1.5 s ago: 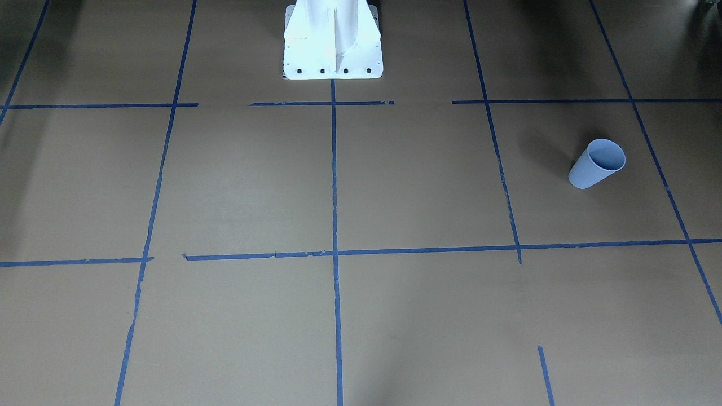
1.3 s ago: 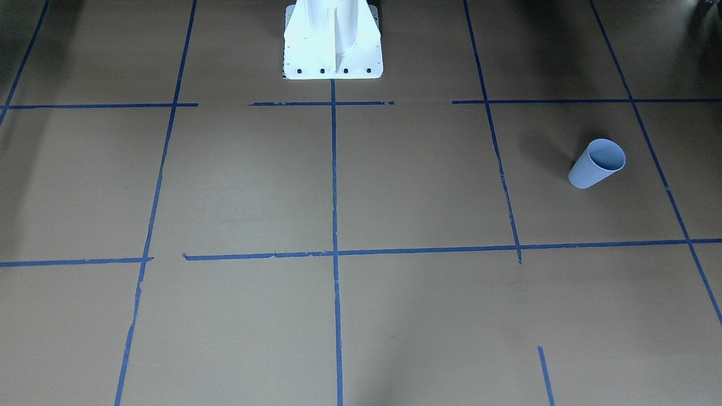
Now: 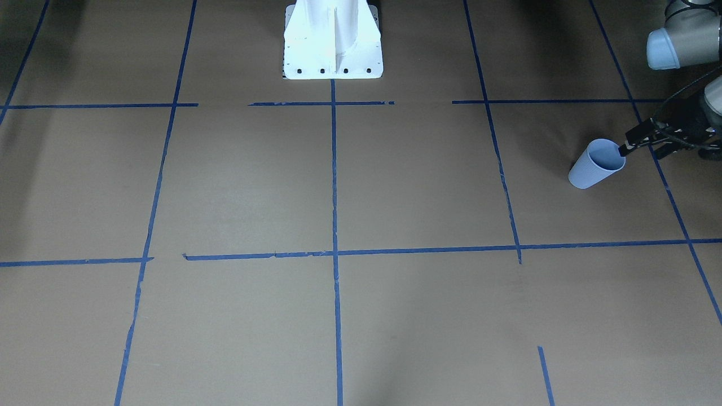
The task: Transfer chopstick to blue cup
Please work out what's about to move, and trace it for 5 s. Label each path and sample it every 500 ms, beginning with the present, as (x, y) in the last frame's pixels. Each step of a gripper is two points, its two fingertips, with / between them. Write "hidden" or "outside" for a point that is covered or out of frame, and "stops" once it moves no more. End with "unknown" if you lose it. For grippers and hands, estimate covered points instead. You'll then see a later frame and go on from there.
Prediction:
blue cup: (597, 164) (597, 164) (597, 164) (595, 164) (550, 167) (481, 170) (425, 173) (369, 176) (338, 177) stops
robot's left gripper: (653, 156)/(620, 153) (632, 156)/(599, 153) (629, 161)/(601, 159) (612, 165)/(608, 165) (600, 165)/(598, 165) (503, 171)/(501, 171) (382, 165)/(380, 165) (359, 176)/(357, 176) (355, 175)/(354, 175) (361, 176)/(350, 176) (381, 179)/(342, 177)

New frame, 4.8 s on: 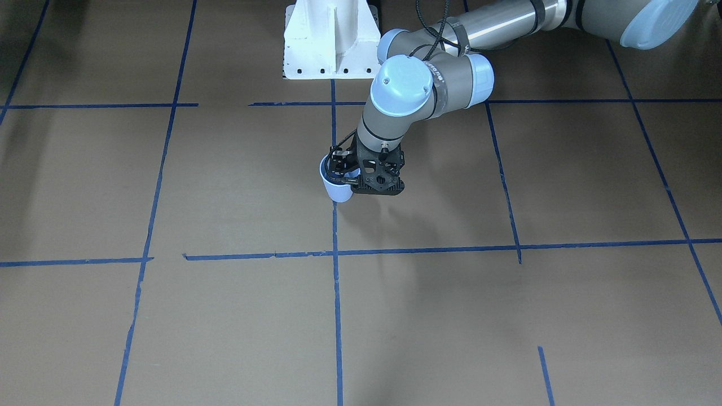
robot's left gripper: (370, 177)/(344, 175) (395, 178)/(353, 177) (458, 169)/(414, 166) (487, 168)/(442, 165) (488, 167)/(442, 164) (487, 167)/(441, 163) (487, 166)/(440, 163) (483, 164)/(437, 160) (480, 164)/(434, 159) (480, 164)/(435, 159) (501, 168)/(454, 163)

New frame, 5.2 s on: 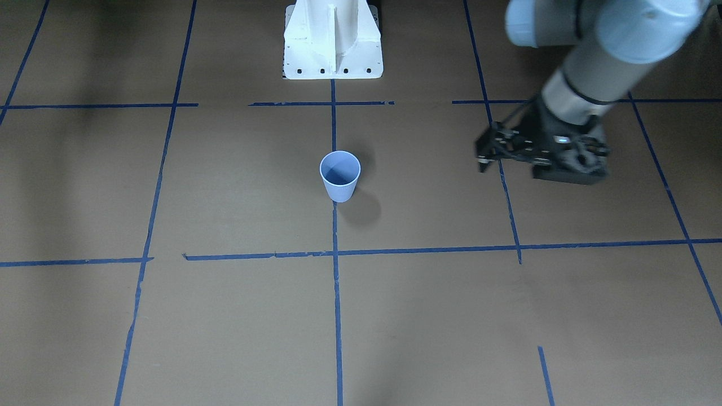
pink chopstick: hidden hidden hidden (302, 144) (316, 156) (330, 168) (344, 181) stops
robot's left gripper: (530, 175)/(482, 169) (648, 192)/(596, 180) (709, 191)/(654, 179) (718, 186)/(664, 176) (720, 186)/(666, 176) (720, 186)/(666, 176) (720, 186)/(666, 177) outside/(669, 177) outside/(707, 163) outside outside
robot's right gripper: outside outside (156, 163)/(149, 163) (287, 148)/(282, 148) (327, 141)/(322, 141) (335, 145)/(330, 144) (354, 143)/(330, 142) (355, 130)/(303, 125) (254, 131)/(196, 131) (114, 161)/(53, 169) outside

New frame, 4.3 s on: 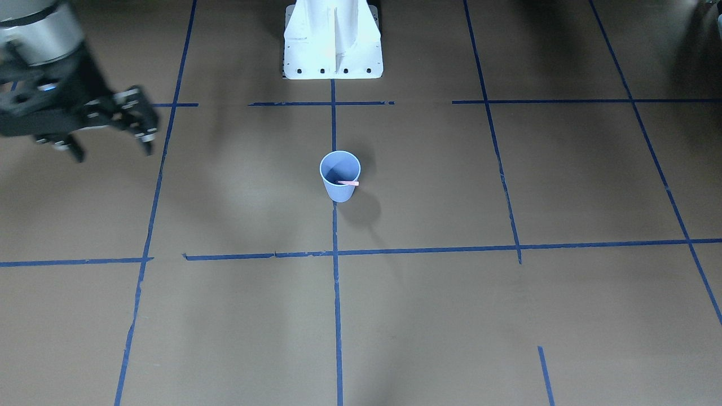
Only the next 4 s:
robot's right gripper: (156, 150)/(95, 156) (21, 177)/outside outside outside outside outside stops

